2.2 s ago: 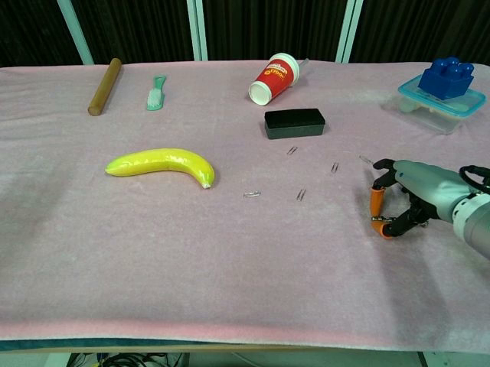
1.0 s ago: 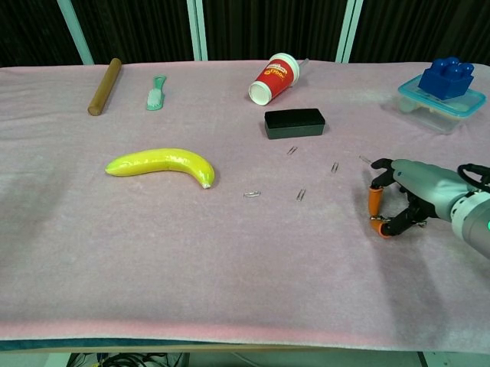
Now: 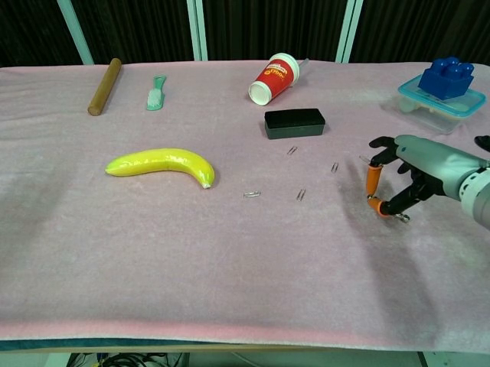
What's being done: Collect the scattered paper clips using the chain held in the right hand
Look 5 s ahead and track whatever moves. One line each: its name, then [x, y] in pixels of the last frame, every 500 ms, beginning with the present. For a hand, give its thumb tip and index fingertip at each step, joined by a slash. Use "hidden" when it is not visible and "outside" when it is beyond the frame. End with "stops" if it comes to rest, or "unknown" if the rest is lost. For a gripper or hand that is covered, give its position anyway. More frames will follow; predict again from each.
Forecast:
silver magnetic bead chain: [388, 209] [375, 184] [372, 157] [382, 135] [394, 134] [386, 135] [374, 137] [362, 138] [344, 134] [335, 142] [337, 148]
metal paper clip: [366, 160] [366, 160] [366, 160] [366, 160] [366, 160] [366, 160] [364, 159] [353, 156] [337, 153] [327, 161] [330, 165]
right robot hand: [370, 200]/[370, 194] [374, 172]/[375, 166] [380, 143]/[381, 138] [391, 118]/[392, 113] [401, 115]/[403, 110] [393, 118]/[395, 113] [381, 120]/[383, 115] [368, 120]/[369, 116] [348, 115]/[349, 112] [339, 125]/[341, 120] [341, 130]/[343, 125]

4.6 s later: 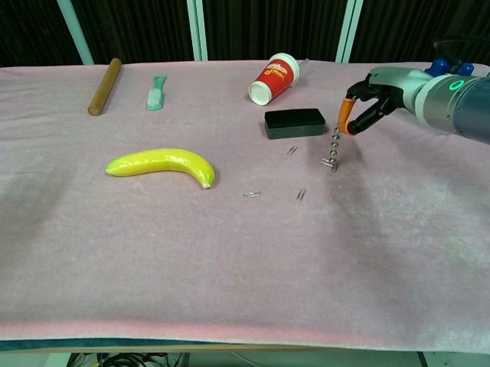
silver magnetic bead chain: [335, 144] [338, 149] [334, 144] [321, 140] [309, 137] [302, 134] [299, 136] [294, 132] [293, 128] [297, 142] [299, 167]
metal paper clip: [328, 163] [331, 166] [327, 162] [314, 156] [303, 153] [297, 150] [295, 152] [290, 149] [288, 145] [291, 160] [292, 186]
metal paper clip: [335, 167] [336, 167] [332, 163] [319, 158] [308, 155] [302, 152] [299, 154] [294, 150] [293, 147] [297, 162] [298, 188]
metal paper clip: [292, 151] [292, 151] [292, 151] [292, 151] [292, 151] [292, 151] [292, 151] [289, 148] [288, 145] [292, 160] [293, 186]
right robot hand: [339, 127]/[341, 122] [341, 131]/[343, 126] [337, 125]/[339, 121] [323, 120]/[326, 116] [311, 117]/[314, 113] [304, 115]/[307, 111] [299, 117]/[302, 113] [295, 113]/[297, 109] [293, 109]/[296, 105] [298, 121]/[300, 117] [301, 146]/[303, 141]

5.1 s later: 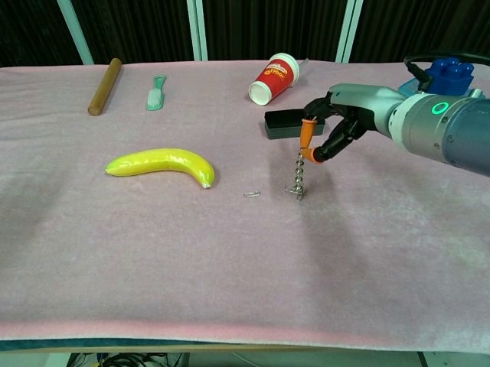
silver magnetic bead chain: [299, 173] [300, 178] [296, 175] [287, 168] [269, 168] [261, 173] [257, 178] [257, 178] [258, 177] [260, 171] [268, 164]
metal paper clip: [292, 191] [294, 197] [290, 194] [280, 186] [264, 186] [256, 191] [253, 196] [253, 196] [253, 196] [255, 189] [263, 182]
metal paper clip: [299, 193] [299, 198] [296, 196] [286, 188] [269, 188] [262, 193] [259, 198] [259, 198] [259, 197] [260, 190] [269, 184]
metal paper clip: [293, 191] [294, 196] [290, 193] [281, 186] [264, 186] [257, 191] [253, 196] [253, 196] [254, 196] [256, 189] [264, 182]
metal paper clip: [301, 195] [301, 197] [298, 194] [289, 187] [272, 187] [264, 192] [262, 196] [262, 196] [261, 196] [263, 190] [273, 182]
metal paper clip: [252, 194] [252, 194] [252, 194] [252, 194] [252, 194] [252, 194] [252, 195] [252, 195] [253, 195] [255, 193] [269, 185]
right robot hand: [302, 151]/[304, 147] [302, 158]/[304, 153] [299, 156]/[301, 151] [288, 147]/[291, 143] [269, 146]/[272, 141] [261, 151]/[263, 147] [256, 157]/[259, 152] [256, 157]/[259, 152] [259, 156]/[261, 151] [260, 150]/[262, 145] [268, 142]/[270, 138]

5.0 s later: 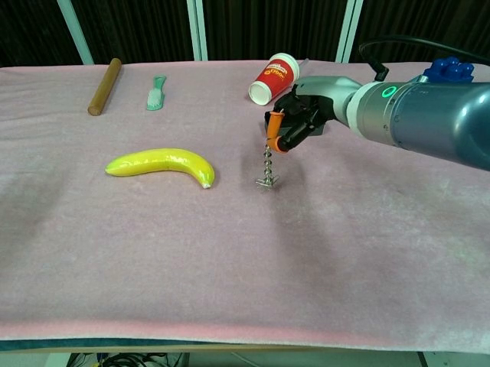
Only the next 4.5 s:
silver magnetic bead chain: [268, 164] [291, 156] [330, 156] [351, 159] [347, 167] [341, 174] [332, 178] [326, 189] [321, 195] [321, 195]
metal paper clip: [263, 182] [284, 175] [322, 176] [343, 179] [339, 186] [337, 193] [338, 193] [340, 198] [345, 197] [345, 197]
metal paper clip: [269, 184] [290, 177] [328, 178] [349, 181] [345, 188] [343, 195] [342, 195] [343, 199] stops
metal paper clip: [264, 182] [286, 174] [324, 176] [345, 179] [340, 186] [338, 193] [340, 193] [342, 196] [346, 194] [346, 194]
metal paper clip: [273, 182] [294, 174] [331, 177] [352, 182] [348, 190] stops
metal paper clip: [269, 185] [291, 177] [332, 181] [357, 186] [358, 193] [358, 195] [354, 194] [350, 193] stops
right robot hand: [268, 142]/[270, 138] [293, 134]/[296, 129] [332, 135]/[335, 130] [355, 138]/[357, 133] [351, 148]/[353, 142] [341, 156]/[344, 151] [324, 161]/[326, 155] [311, 174]/[310, 163] [318, 177]/[306, 138] [357, 140]/[344, 86]

